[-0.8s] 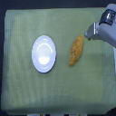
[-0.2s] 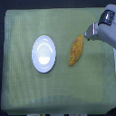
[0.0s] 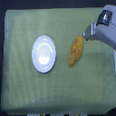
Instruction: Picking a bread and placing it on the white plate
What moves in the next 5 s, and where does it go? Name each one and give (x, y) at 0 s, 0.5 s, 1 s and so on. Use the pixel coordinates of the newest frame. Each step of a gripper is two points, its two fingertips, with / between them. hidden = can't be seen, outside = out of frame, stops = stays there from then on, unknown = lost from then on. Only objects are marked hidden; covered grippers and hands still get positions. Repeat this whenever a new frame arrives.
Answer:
golden bread loaf: (76, 50) (76, 50) (76, 50) (76, 50) (76, 50) (76, 50) (76, 50) (76, 50) (76, 49) (76, 46) (74, 43)
robot gripper: (87, 40)/(101, 41) (82, 39)/(96, 40) (78, 40)/(91, 41) (75, 41)/(88, 43) (73, 43)/(86, 44) (72, 44)/(84, 46) (72, 44)/(84, 46) (73, 44)/(83, 46) (74, 43)/(82, 44) (74, 39)/(82, 41) (72, 35)/(80, 37)

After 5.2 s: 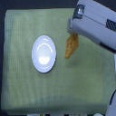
golden bread loaf: (72, 41) (57, 42) (45, 48) (42, 51) (41, 53) (41, 54) (41, 54) (42, 53) stops
robot gripper: (71, 34)/(79, 35) (54, 34)/(63, 35) (43, 41)/(52, 42) (40, 44)/(48, 45) (38, 46)/(47, 47) (37, 46)/(47, 48) (35, 44)/(48, 46) (35, 36)/(48, 37) (39, 27)/(53, 28) (50, 26)/(65, 27) (70, 29)/(85, 30)

